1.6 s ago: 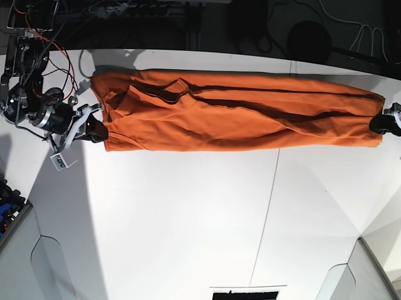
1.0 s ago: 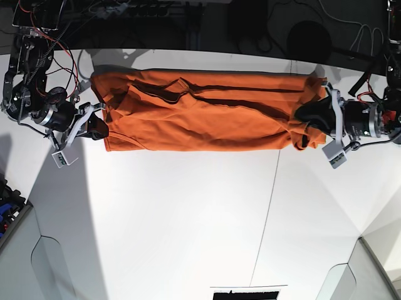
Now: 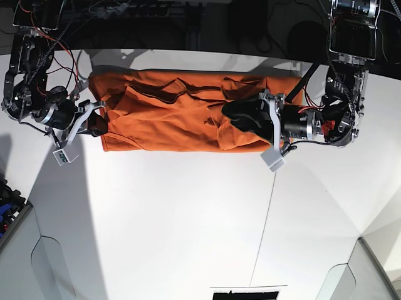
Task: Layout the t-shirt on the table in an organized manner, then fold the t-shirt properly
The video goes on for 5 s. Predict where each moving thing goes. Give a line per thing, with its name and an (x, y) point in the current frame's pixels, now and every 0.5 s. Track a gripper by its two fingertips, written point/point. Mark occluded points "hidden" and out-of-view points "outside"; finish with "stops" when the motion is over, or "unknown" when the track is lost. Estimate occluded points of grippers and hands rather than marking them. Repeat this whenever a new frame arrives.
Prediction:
orange t-shirt: (194, 112) (195, 112) (195, 112) (197, 112) (200, 112) (187, 115) (156, 118) (157, 121) (172, 123) (193, 124) (201, 120)
robot's left gripper: (233, 123)/(223, 110) (254, 145)/(245, 131) (269, 121)/(259, 110) (272, 115)/(261, 104) (273, 113)/(262, 102) (291, 132)/(282, 120) (287, 110)/(276, 100) (256, 106)/(252, 103) (236, 94)/(234, 93) stops
robot's right gripper: (104, 137)/(104, 137) (101, 137)/(101, 137) (74, 136)/(74, 136) (108, 121)/(94, 121) (128, 120)/(122, 120) (106, 127)/(105, 127) (68, 138)/(67, 138) (72, 141)/(71, 141) (115, 162)/(114, 162) (204, 148)/(203, 149) (243, 128)/(232, 138)

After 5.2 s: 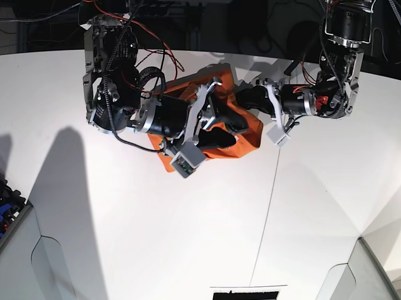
orange t-shirt: (206, 119) (211, 116) (215, 113) (218, 110) (220, 107) (221, 105) (222, 108) (218, 121) (214, 129) stops
robot's left gripper: (238, 95)/(237, 94) (260, 95)/(259, 93) (260, 94)/(259, 93) (309, 122)/(307, 121) (261, 97)/(260, 95) (234, 87)/(233, 85) (246, 90)/(244, 89) (244, 130)/(242, 128) (231, 152)/(229, 150) (238, 167)/(237, 165) (271, 148)/(270, 146)
robot's right gripper: (244, 137)/(232, 148) (181, 173)/(181, 173) (219, 114)/(219, 114) (192, 157)/(191, 157) (197, 152)/(197, 152) (204, 146)/(204, 146) (203, 144)/(203, 144) (202, 140)/(202, 140) (210, 123)/(209, 123) (206, 134)/(206, 134) (140, 145)/(140, 145)

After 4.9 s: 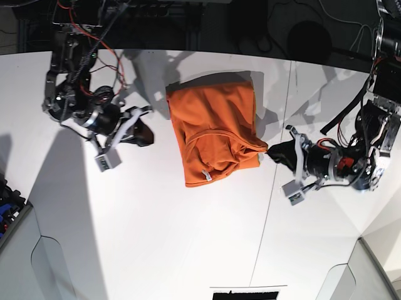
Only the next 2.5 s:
robot's left gripper: (266, 154)/(265, 152) (286, 117)/(284, 116) (305, 48)/(304, 46) outside outside unknown
robot's right gripper: (154, 147)/(154, 147) (125, 116)/(125, 116) (126, 50)/(126, 50) outside outside unknown

